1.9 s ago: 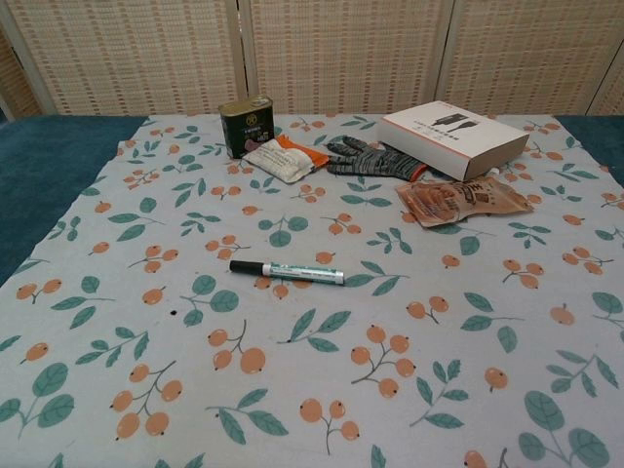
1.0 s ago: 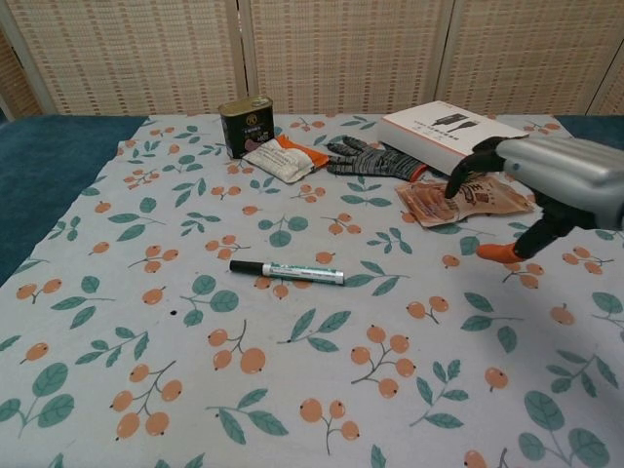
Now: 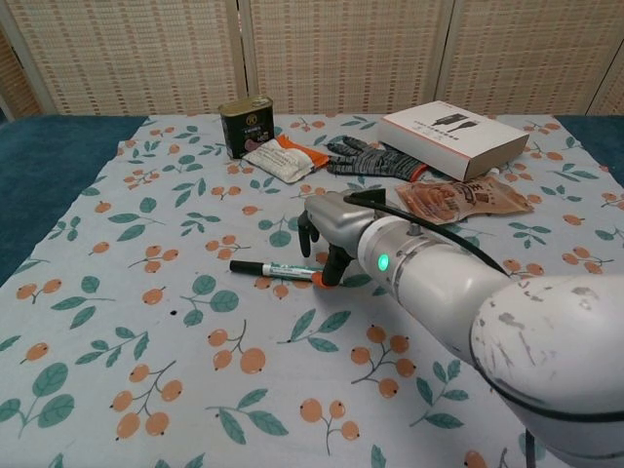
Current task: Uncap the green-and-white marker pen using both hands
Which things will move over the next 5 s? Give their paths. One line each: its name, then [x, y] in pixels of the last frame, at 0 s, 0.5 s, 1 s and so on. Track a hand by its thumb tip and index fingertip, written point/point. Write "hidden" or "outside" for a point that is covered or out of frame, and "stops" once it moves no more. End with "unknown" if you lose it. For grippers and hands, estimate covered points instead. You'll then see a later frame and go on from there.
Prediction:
green-and-white marker pen: [300, 274] [300, 275] [297, 276] [291, 274] [295, 276] [304, 254] [305, 250] [301, 244] [303, 245] [299, 246] [299, 249]
black marker cap: [247, 267] [245, 270] [242, 281] [238, 285] [241, 280] [246, 256] [244, 251] [239, 243] [241, 244] [237, 245] [237, 248]
left robot hand: outside outside outside outside outside outside [88, 267]/[122, 232] [199, 273]/[219, 234] [218, 258]/[236, 226] [221, 259]/[230, 237] [220, 260]/[229, 241]
right robot hand: [314, 278]/[306, 255] [302, 284]/[297, 264] [298, 287]/[291, 270] [294, 285]/[286, 268] [294, 286]/[290, 270] [301, 265]/[298, 247] [302, 261]/[298, 243] [297, 255]/[294, 237] [298, 255]/[295, 237] [294, 257]/[291, 239] [294, 260]/[291, 242]

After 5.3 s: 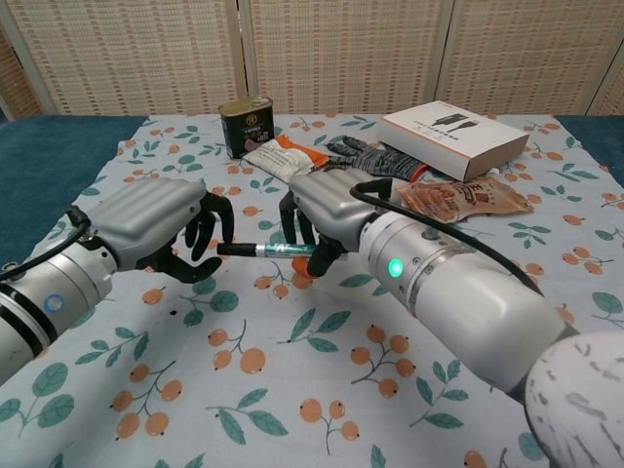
black marker cap: [237, 250] [234, 250] [232, 251] [232, 254] [230, 256] [230, 255] [229, 253] [228, 251] [228, 247] [226, 242] [211, 241]
left robot hand: [219, 260]/[228, 242] [221, 261]/[231, 242] [225, 262]/[234, 242] [225, 261]/[234, 242] [224, 260]/[230, 246] [223, 260]/[230, 245] [221, 260]/[229, 244] [220, 258]/[226, 245] [219, 253]/[226, 240] [217, 250]/[223, 235] [201, 248]/[207, 234]

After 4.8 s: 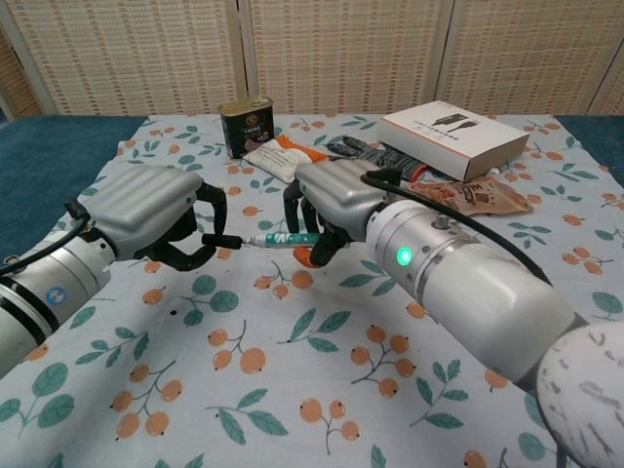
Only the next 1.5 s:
green-and-white marker pen: [299, 240] [311, 256] [321, 274] [329, 281]
black marker cap: [222, 241] [195, 241] [191, 259] [191, 260]
left robot hand: [212, 249]/[218, 234] [185, 248]/[191, 234] [180, 258]/[195, 238] [133, 255]/[163, 208]
right robot hand: [296, 251]/[294, 233] [312, 267]/[310, 250] [328, 267]/[300, 206] [429, 257]/[390, 178]

